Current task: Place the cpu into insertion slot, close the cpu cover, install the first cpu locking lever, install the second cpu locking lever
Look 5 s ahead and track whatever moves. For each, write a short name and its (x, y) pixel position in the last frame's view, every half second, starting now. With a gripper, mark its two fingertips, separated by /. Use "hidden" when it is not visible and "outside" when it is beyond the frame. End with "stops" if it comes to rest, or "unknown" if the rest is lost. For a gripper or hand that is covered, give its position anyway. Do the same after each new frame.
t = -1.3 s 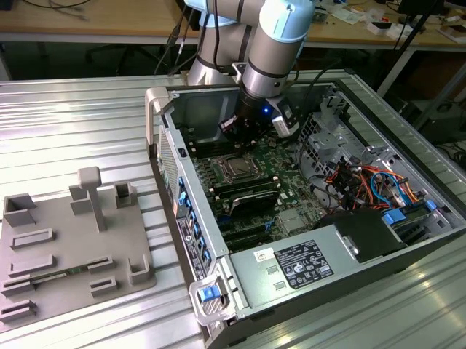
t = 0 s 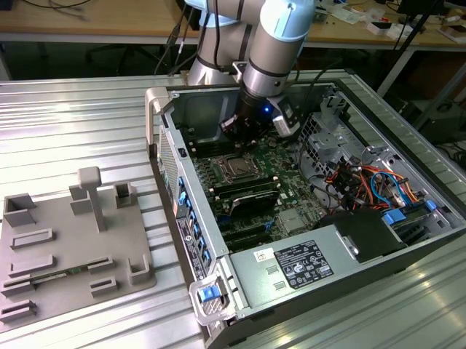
gripper: (242, 147)/(242, 147) (243, 146)/(242, 146) (242, 144)/(242, 144) (240, 143)/(240, 143) (239, 141)/(239, 141) stops

